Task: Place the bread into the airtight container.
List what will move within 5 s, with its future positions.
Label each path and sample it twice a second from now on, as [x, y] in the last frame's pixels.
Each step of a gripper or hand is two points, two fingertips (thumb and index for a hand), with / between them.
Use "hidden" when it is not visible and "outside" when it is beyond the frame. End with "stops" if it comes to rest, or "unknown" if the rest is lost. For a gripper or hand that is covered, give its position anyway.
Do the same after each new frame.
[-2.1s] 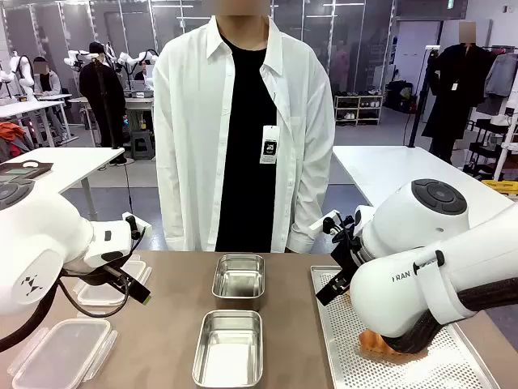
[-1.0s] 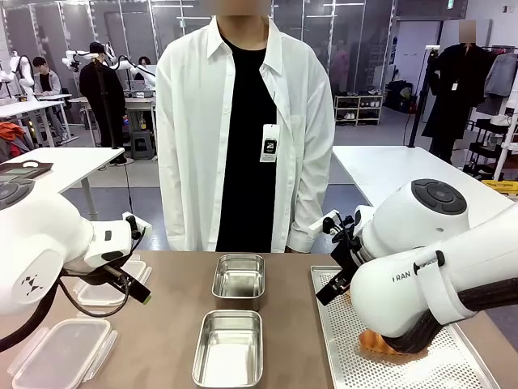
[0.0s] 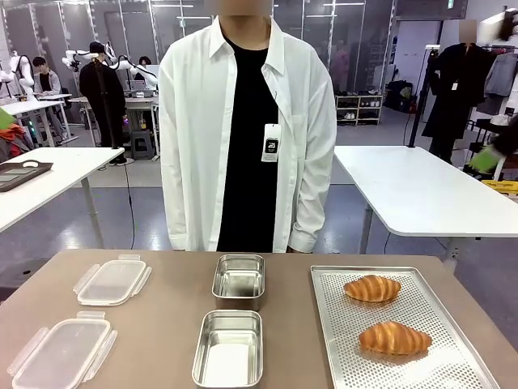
large croissant: [395, 338] [395, 338] [395, 338] [395, 338] [395, 338] [395, 338] [395, 338] [395, 338] [394, 338] [392, 336] [387, 320]
robot's left gripper: [19, 133]/outside outside outside stops
robot's right gripper: [500, 145]/[472, 167] outside outside [487, 202]/[498, 242] [433, 267]/[439, 302] [411, 291]/[418, 324] [404, 308]/[411, 340] [398, 317]/[403, 348] [396, 322]/[399, 349] [391, 327]/[393, 345] [386, 326]/[387, 333]

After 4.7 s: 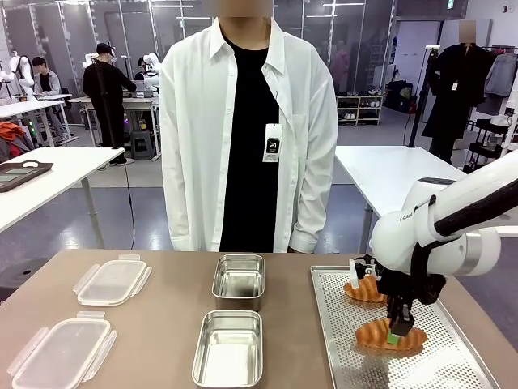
large croissant: [391, 336] [384, 310] [329, 318] [274, 326] [252, 325] [242, 318] [237, 327] [237, 336] [240, 348] [240, 355] [240, 355]
robot's right gripper: [389, 329]/[391, 343] [383, 313]/[384, 318] [347, 288]/[346, 293] [281, 312]/[278, 318] [251, 322]/[246, 327] [250, 309]/[242, 310] [236, 323]/[229, 322] [256, 335]/[218, 332] [259, 333]/[220, 329] stops

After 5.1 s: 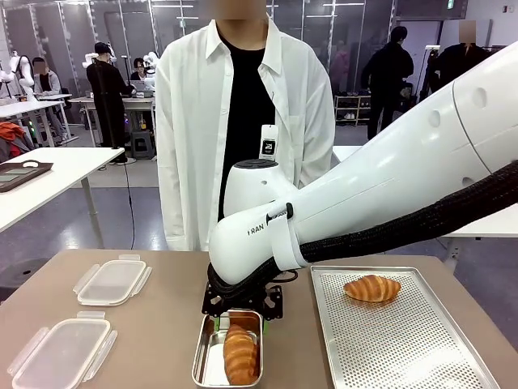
large clear plastic lid: [62, 354] [62, 354] [62, 354] [62, 354] [62, 354] [79, 335] [195, 233] [231, 310] [228, 346] stops
hand on the left: outside outside outside [176, 233]/[177, 242] [87, 300]/[74, 309] [55, 314]/[38, 323] [160, 231]/[152, 237] [193, 314]/[178, 323] [206, 341]/[171, 361] [218, 353]/[203, 379] [228, 350]/[222, 379]
hand on the right: outside outside outside [241, 213]/[236, 228] [149, 291]/[152, 312] [117, 318]/[121, 341] [245, 219]/[229, 241] [271, 311]/[284, 316] [258, 339]/[284, 361] [238, 317]/[246, 343] [230, 305]/[224, 335]
robot's right gripper: [261, 332]/[219, 328] [261, 332]/[219, 328] [280, 307]/[237, 308] [382, 254]/[345, 263] [433, 235]/[406, 248] [377, 242]/[363, 252] [398, 229]/[393, 230] outside outside stops

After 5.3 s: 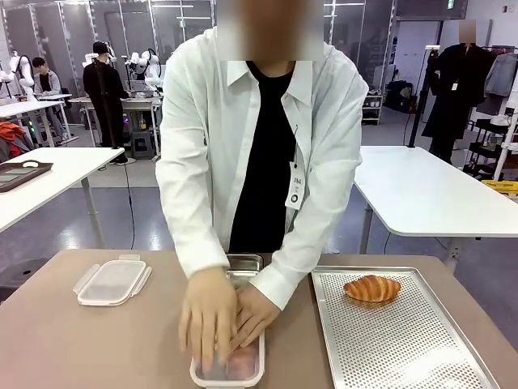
hand on the left: [234, 335]/[223, 363] [162, 246]/[158, 258] [200, 244]/[197, 251] [204, 253]/[200, 263] [213, 253]/[209, 263] [223, 253]/[218, 263] [220, 252]/[216, 263] [204, 250]/[200, 261] [192, 250]/[188, 261] [187, 251]/[183, 263] [191, 253]/[186, 264]
hand on the right: [236, 306]/[227, 339] [327, 225]/[337, 245] [327, 224]/[332, 229] outside outside outside outside outside outside outside outside
robot's right gripper: outside outside outside outside [433, 256]/[438, 286] [422, 267]/[425, 299] [420, 271]/[426, 304] [385, 267]/[393, 295] [373, 267]/[381, 291] stops

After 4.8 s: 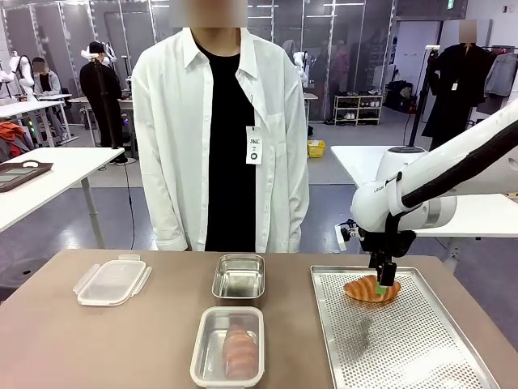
small croissant: [372, 289] [372, 289] [372, 289] [372, 281] [369, 250] [328, 244] [271, 262] [248, 267] [248, 266] [240, 260] [236, 264]
hand on the left: [189, 254]/[185, 264] [193, 252]/[188, 263] [195, 251]/[190, 263] [205, 251]/[200, 262] [213, 252]/[208, 262] [216, 252]/[211, 263] [216, 253]/[211, 263] [215, 252]/[210, 262] [212, 251]/[207, 260] stops
robot's right gripper: [373, 270]/[379, 293] [373, 273]/[378, 296] [375, 291]/[377, 299] [375, 290]/[376, 294] [374, 256]/[376, 262] [332, 246]/[332, 252] [272, 272]/[270, 279] [253, 272]/[252, 278] [255, 272]/[254, 278] [246, 262]/[242, 267] [236, 270]/[228, 271]

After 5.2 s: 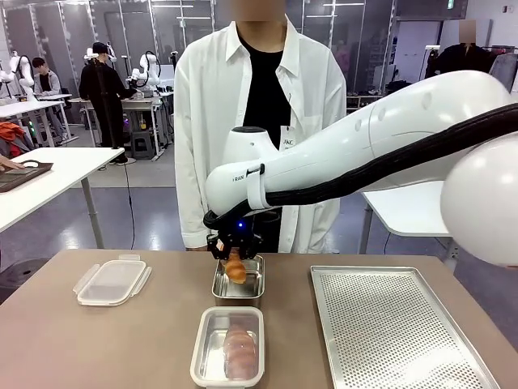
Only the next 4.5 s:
small croissant: [234, 266] [233, 267] [232, 269] [237, 272] [242, 275] [247, 278] stops
hand on the left: [210, 252]/[206, 262] [210, 252]/[206, 262] [210, 253]/[206, 263] [209, 252]/[204, 262] [207, 252]/[202, 262] [205, 251]/[200, 262] [200, 250]/[195, 260] [196, 244]/[192, 253] [175, 244]/[168, 250] [139, 256]/[138, 264]
robot's right gripper: [236, 270]/[227, 270] [243, 271]/[216, 268] [244, 268]/[217, 265] [250, 265]/[217, 262] [248, 265]/[215, 261] [248, 265]/[215, 261] [249, 264]/[216, 261] [285, 221]/[249, 220] [362, 182]/[324, 184] [463, 169]/[430, 173]

